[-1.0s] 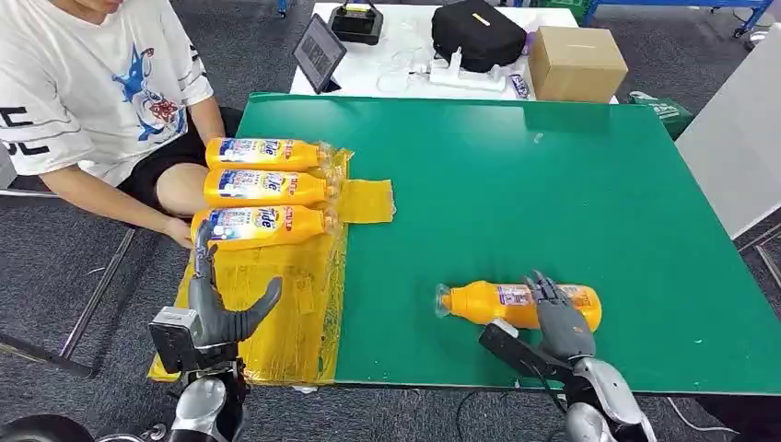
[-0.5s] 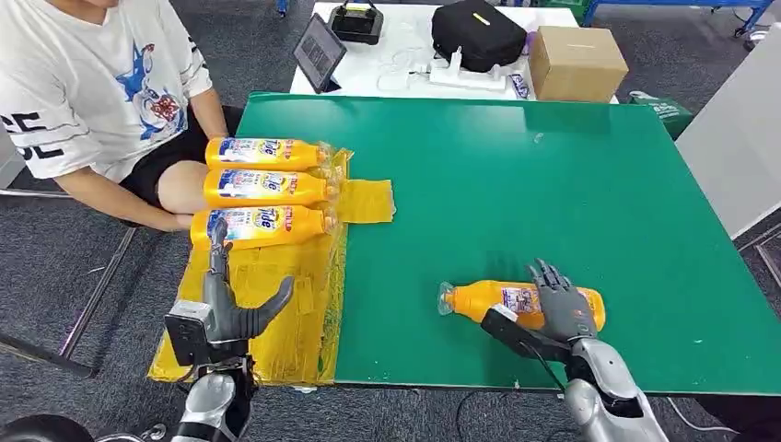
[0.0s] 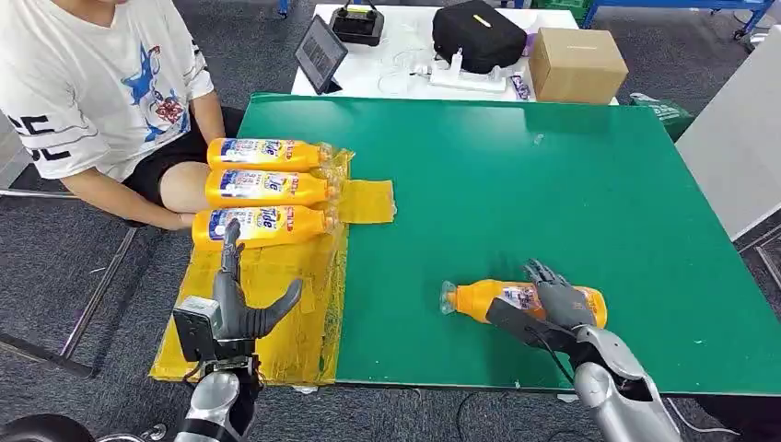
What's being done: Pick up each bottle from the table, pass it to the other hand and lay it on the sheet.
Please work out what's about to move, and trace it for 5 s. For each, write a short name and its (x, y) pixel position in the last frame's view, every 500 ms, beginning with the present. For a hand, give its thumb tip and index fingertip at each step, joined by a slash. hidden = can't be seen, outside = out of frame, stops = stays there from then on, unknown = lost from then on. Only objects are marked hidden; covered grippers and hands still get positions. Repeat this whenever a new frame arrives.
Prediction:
orange detergent bottle: (527, 304) (547, 309) (522, 274) (497, 239) (443, 258) (389, 277) (345, 293) (338, 298) (336, 302) (332, 300) (298, 285)
left robot hand: (299, 281)/(234, 220) (304, 282)/(244, 223) (306, 283)/(249, 226) (309, 284)/(254, 228) (328, 299)/(286, 230) (348, 313)/(318, 231) (364, 324)/(343, 233) (365, 322)/(340, 238) (366, 319)/(355, 253) (364, 317)/(353, 270) (334, 299)/(318, 249)
right robot hand: (519, 317)/(528, 266) (537, 322)/(555, 276) (517, 299)/(540, 249) (498, 275)/(525, 222) (452, 296)/(469, 239) (406, 317)/(414, 256) (367, 334)/(368, 271) (355, 337)/(360, 280) (350, 339)/(359, 284) (348, 341)/(359, 286) (403, 308)/(417, 262)
human hand: (196, 217)/(205, 227) (201, 220)/(209, 231) (200, 223)/(205, 237) (198, 226)/(201, 243) (197, 226)/(201, 243) (197, 227)/(201, 244) (196, 227)/(201, 244) (196, 226)/(200, 243) (195, 222)/(199, 238) stops

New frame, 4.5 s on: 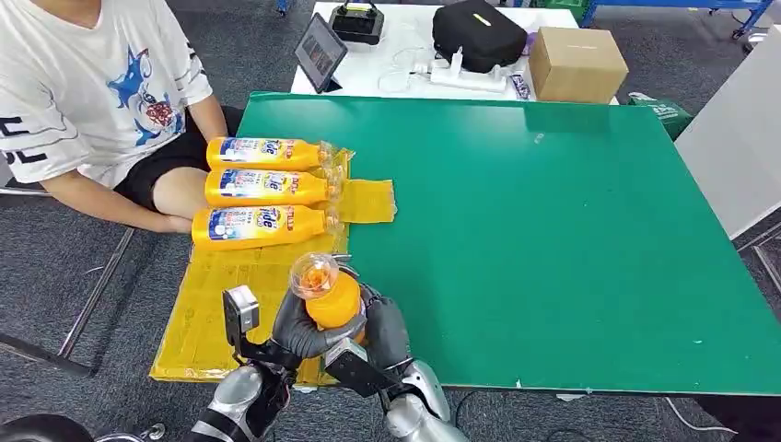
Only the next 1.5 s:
orange detergent bottle: (332, 300) (298, 285) (264, 269) (231, 253)
left robot hand: (364, 317)/(353, 270) (334, 299)/(318, 249) (303, 280)/(283, 229) (273, 261)/(248, 209)
right robot hand: (348, 341)/(359, 286) (403, 308)/(417, 262) (458, 275)/(475, 238) (512, 242)/(533, 214)

